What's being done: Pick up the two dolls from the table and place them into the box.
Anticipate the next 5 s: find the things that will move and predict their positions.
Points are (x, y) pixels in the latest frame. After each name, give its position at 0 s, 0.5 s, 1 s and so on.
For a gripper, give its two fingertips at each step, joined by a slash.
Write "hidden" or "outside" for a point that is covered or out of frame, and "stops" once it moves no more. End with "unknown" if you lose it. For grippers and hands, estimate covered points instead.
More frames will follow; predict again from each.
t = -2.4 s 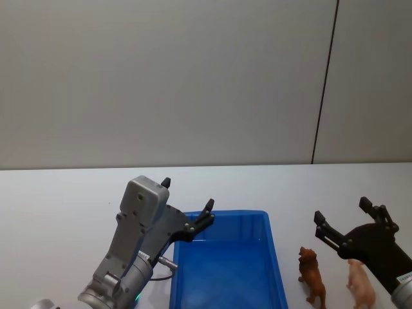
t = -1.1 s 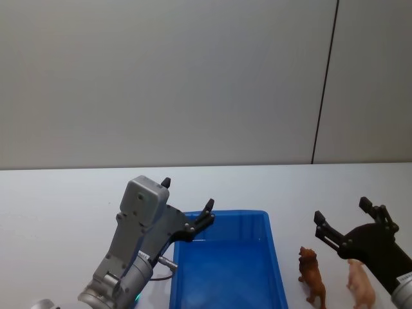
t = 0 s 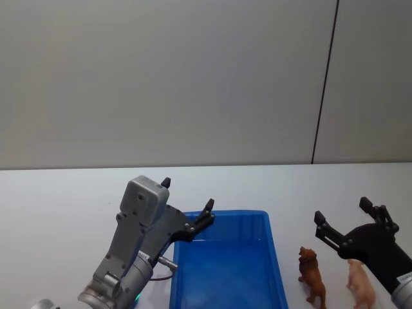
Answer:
pink toy pig: (361, 285) (361, 285) (361, 285) (361, 285) (361, 285) (361, 284) (356, 266) (332, 242) (287, 224) (210, 252) (212, 252)
right gripper: (317, 212)/(363, 198) (326, 227)/(372, 217) (336, 244)/(382, 236) (342, 263)/(387, 256) (343, 279)/(380, 273) (350, 286)/(373, 282) (346, 270)/(367, 266) (322, 247)/(344, 242) (277, 232)/(298, 223) (223, 239)/(257, 218) (229, 239)/(268, 218)

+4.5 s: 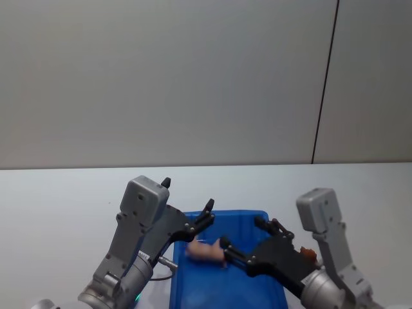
brown toy lion: (312, 277) (312, 277) (312, 277) (312, 277) (312, 277) (311, 273) (308, 263) (288, 252) (256, 242) (245, 255) (240, 274)
right gripper: (223, 239)/(257, 218) (229, 239)/(268, 218) (259, 244)/(301, 225) (283, 259)/(325, 244) (294, 274)/(335, 263) (294, 277)/(327, 270) (298, 270)/(322, 267) (280, 257)/(301, 252) (248, 241)/(267, 230) (255, 236)/(284, 224) (273, 234)/(313, 223)

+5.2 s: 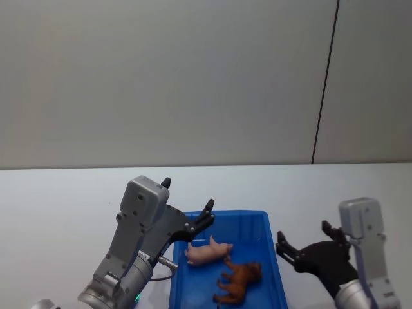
blue rounded toy: (125, 294) (125, 294) (125, 294) (125, 294) (125, 294) (125, 294) (124, 293) (122, 290) (127, 276) (157, 251) (191, 224)
left gripper: (168, 179)/(212, 200) (160, 183)/(204, 203) (131, 206)/(178, 223) (112, 232)/(160, 246) (106, 249)/(150, 260) (103, 260)/(144, 269) (105, 268)/(138, 274) (115, 270)/(134, 274) (124, 258)/(138, 260) (155, 231)/(170, 237) (192, 203)/(209, 211)
right gripper: (280, 233)/(324, 222) (296, 232)/(343, 223) (301, 232)/(349, 223) stops

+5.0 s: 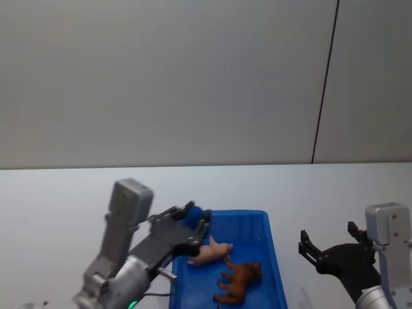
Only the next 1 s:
blue rounded toy: (191, 224) (198, 281) (198, 281)
left gripper: (192, 203)/(209, 211) (218, 185)/(252, 203) (225, 180)/(266, 202)

